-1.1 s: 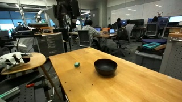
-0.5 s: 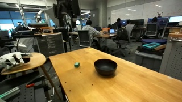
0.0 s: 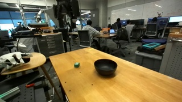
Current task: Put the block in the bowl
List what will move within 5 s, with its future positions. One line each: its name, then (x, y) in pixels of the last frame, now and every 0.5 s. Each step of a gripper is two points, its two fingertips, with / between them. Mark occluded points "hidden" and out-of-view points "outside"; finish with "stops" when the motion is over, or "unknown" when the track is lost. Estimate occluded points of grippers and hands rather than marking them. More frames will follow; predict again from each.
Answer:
green block: (77, 65) (77, 65) (77, 65) (77, 65) (77, 65) (77, 65) (77, 65) (77, 65) (77, 65) (80, 62) (86, 61)
gripper: (74, 28)/(62, 28) (74, 31)/(62, 31) (77, 36)/(65, 36) (80, 43)/(69, 42) (81, 49)/(71, 48) (82, 56)/(72, 54) (83, 61)/(73, 60) (82, 64)/(73, 63) (81, 66)/(75, 65) (81, 65)/(77, 64) (88, 55)/(84, 55)

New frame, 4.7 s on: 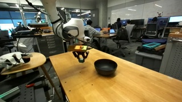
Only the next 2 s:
green block: (81, 60) (89, 61) (98, 61) (105, 62) (107, 67)
gripper: (84, 61)/(80, 61) (93, 52)/(89, 52) (105, 56)/(100, 55) (108, 64)/(104, 63) (113, 66)/(105, 64)

